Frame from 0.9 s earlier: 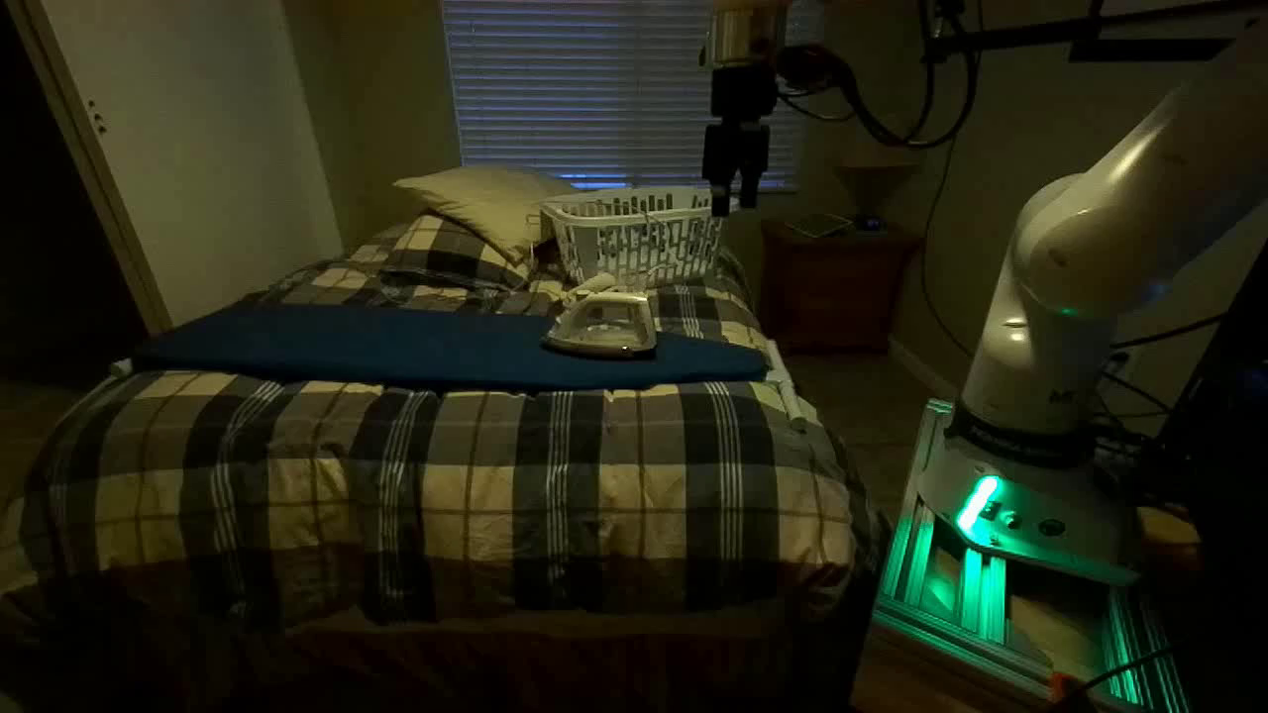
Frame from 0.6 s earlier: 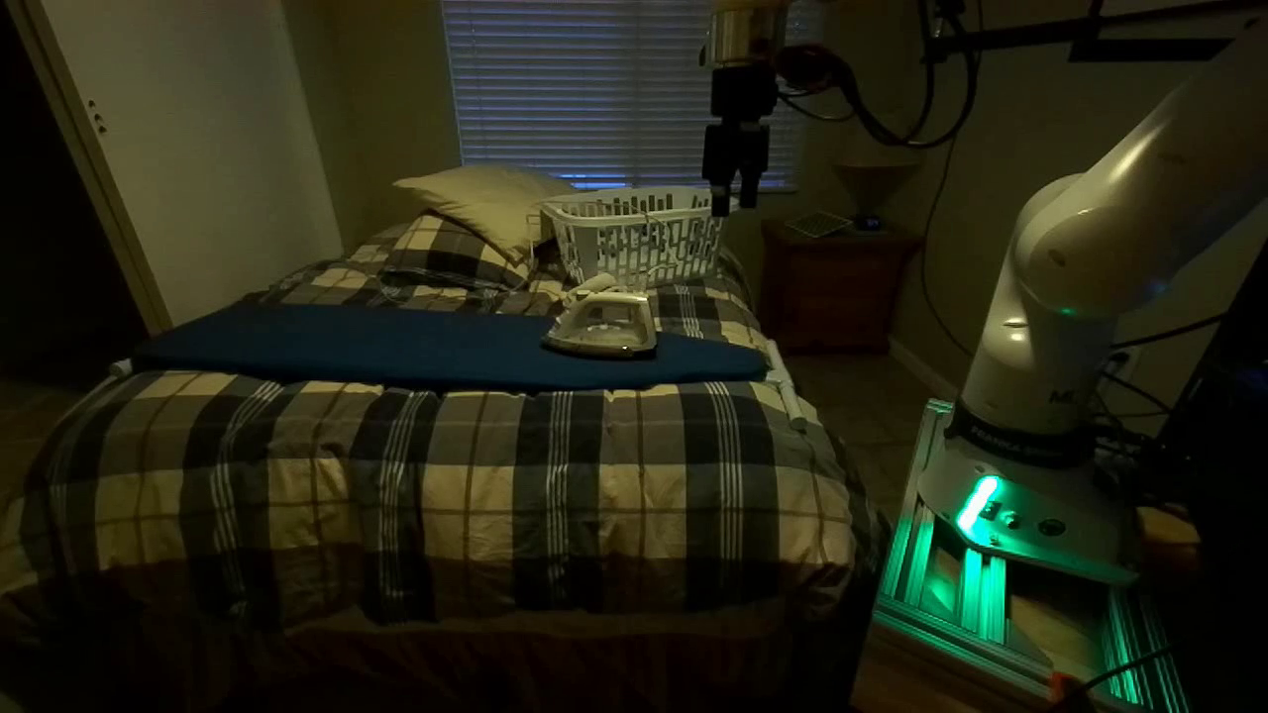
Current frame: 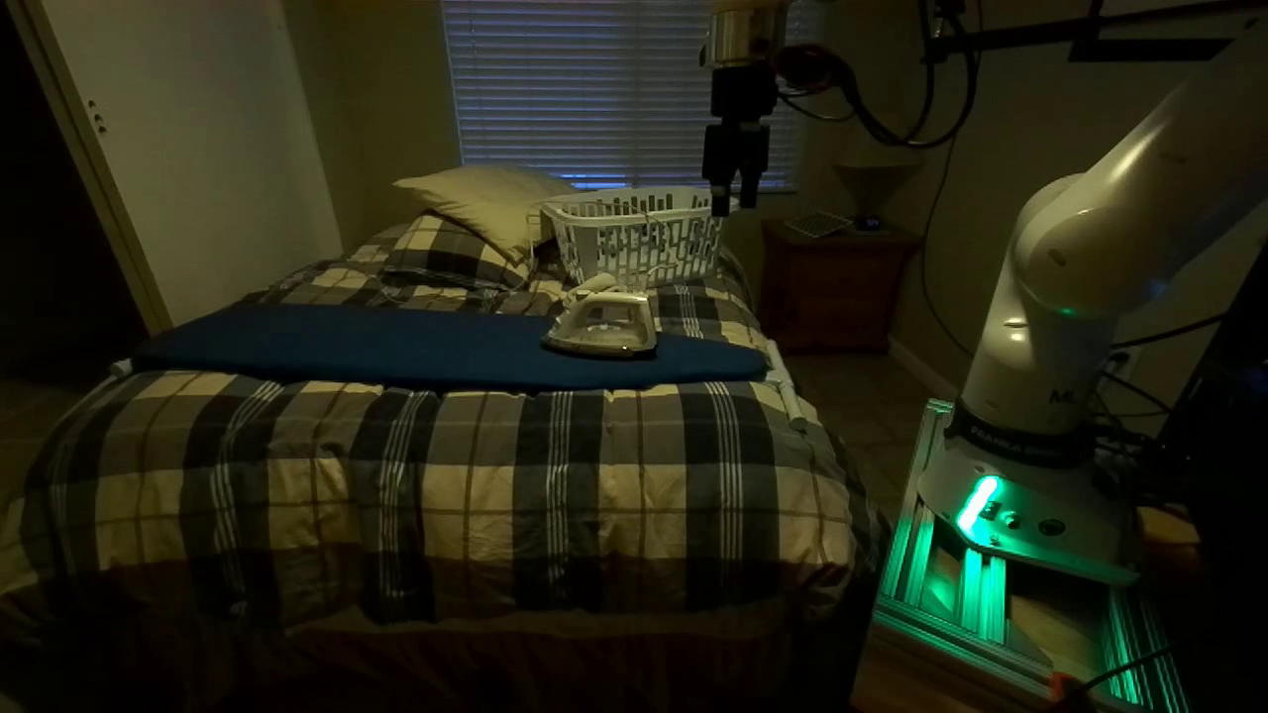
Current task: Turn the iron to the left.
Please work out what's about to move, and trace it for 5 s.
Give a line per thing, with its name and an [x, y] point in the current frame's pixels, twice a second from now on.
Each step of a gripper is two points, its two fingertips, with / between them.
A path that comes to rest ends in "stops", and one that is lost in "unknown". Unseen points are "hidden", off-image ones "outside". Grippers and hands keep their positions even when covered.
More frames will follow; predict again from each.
gripper: [748, 206]/[721, 215] [748, 206]/[721, 215] [748, 206]/[722, 216] [737, 216]/[712, 228] [693, 215]/[673, 232] [693, 214]/[672, 231] [710, 228]/[693, 244] [681, 225]/[667, 242] [679, 224]/[665, 241] [649, 222]/[634, 235] [623, 259]/[616, 267]

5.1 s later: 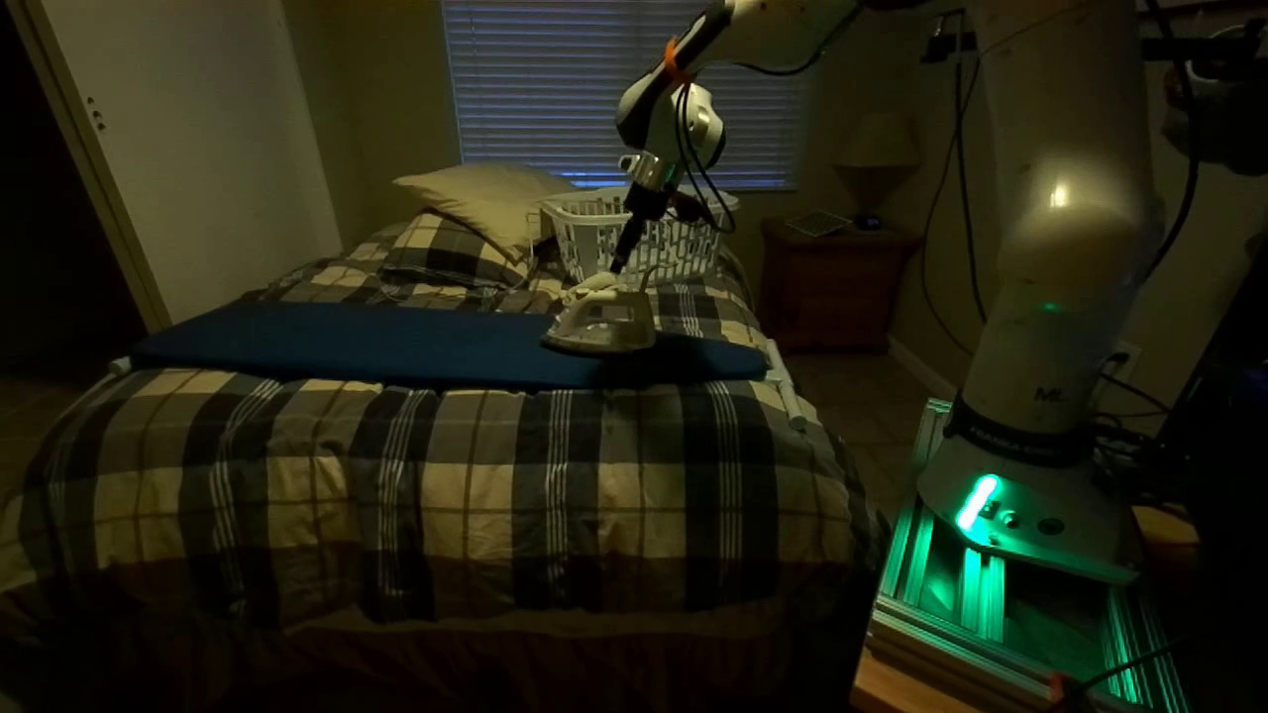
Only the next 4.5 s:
gripper: [623, 265]/[617, 273] [618, 282]/[618, 294] [608, 294]/[609, 304] [610, 301]/[610, 307] [603, 295]/[607, 303] [582, 299]/[592, 306] [580, 304]/[593, 310] [591, 304]/[607, 308] [603, 301]/[620, 304] [604, 272]/[639, 281]

